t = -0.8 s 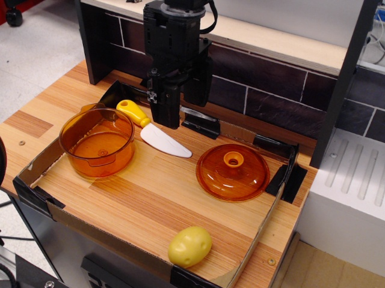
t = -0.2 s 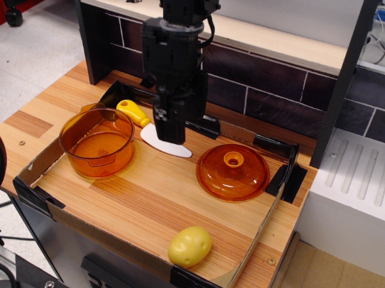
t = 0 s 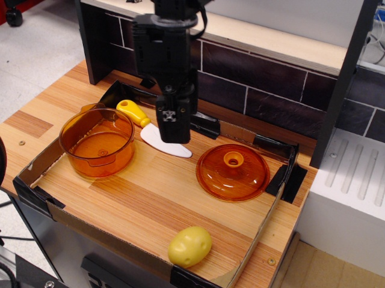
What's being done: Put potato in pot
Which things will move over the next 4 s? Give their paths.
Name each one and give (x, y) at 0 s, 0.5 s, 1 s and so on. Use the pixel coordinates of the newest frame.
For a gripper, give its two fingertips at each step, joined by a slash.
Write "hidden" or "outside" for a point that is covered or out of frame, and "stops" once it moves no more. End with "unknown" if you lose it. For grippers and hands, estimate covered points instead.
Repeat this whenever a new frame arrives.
yellow potato: (189, 247) (189, 247) (189, 247) (188, 246) (183, 241) (176, 235) (150, 187) (124, 139) (97, 91)
black robot gripper: (176, 141)/(183, 114) (173, 184)/(169, 153) (179, 225)/(166, 190) (194, 255)/(177, 221) (192, 265)/(176, 233) (187, 255)/(172, 229) (161, 206)/(145, 182) (135, 157)/(118, 135) (109, 108)/(91, 88)

